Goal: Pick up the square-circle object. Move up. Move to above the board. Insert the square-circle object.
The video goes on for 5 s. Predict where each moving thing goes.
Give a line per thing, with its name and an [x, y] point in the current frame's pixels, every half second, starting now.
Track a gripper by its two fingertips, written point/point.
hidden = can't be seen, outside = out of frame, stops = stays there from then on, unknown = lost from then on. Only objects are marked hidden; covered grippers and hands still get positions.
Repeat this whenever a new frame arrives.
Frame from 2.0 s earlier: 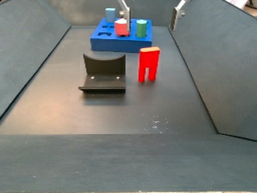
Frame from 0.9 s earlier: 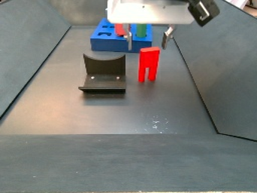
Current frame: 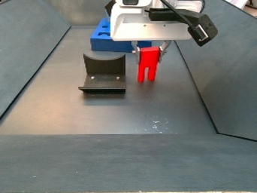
red two-legged square-circle peg: [148, 64] [148, 62] [150, 60] [152, 50] [153, 37] [156, 15] [159, 0] hidden hidden hidden hidden
gripper: [142, 62]/[154, 61] [142, 60]/[154, 60] [143, 59]/[156, 58] [144, 52]/[157, 51] [146, 35]/[160, 34] [149, 10]/[163, 9] outside outside outside outside outside

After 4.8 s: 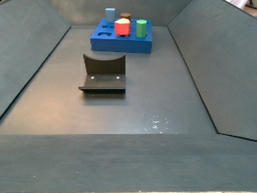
gripper: outside outside outside outside [138, 1]/[146, 1] outside outside outside outside [133, 2]/[142, 3] [134, 4]/[143, 4]

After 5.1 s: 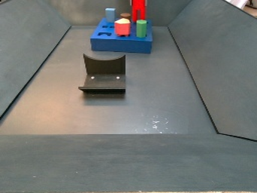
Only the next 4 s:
red two-legged square-circle peg: [139, 9] [140, 10] [141, 11] [142, 13] [143, 15] [144, 17] [145, 21] [149, 23] [150, 23]
blue board with colored pegs: [122, 35] [122, 35] [122, 36] [122, 37] [123, 37] [124, 39] [126, 40] [130, 40] [131, 39]
gripper: [134, 4]/[143, 5] [136, 6]/[144, 6] [136, 6]/[144, 6] [137, 6]/[145, 6] [138, 10]/[147, 10] [140, 16]/[149, 16] [140, 19]/[149, 19] [143, 22]/[152, 22] [146, 22]/[154, 22]

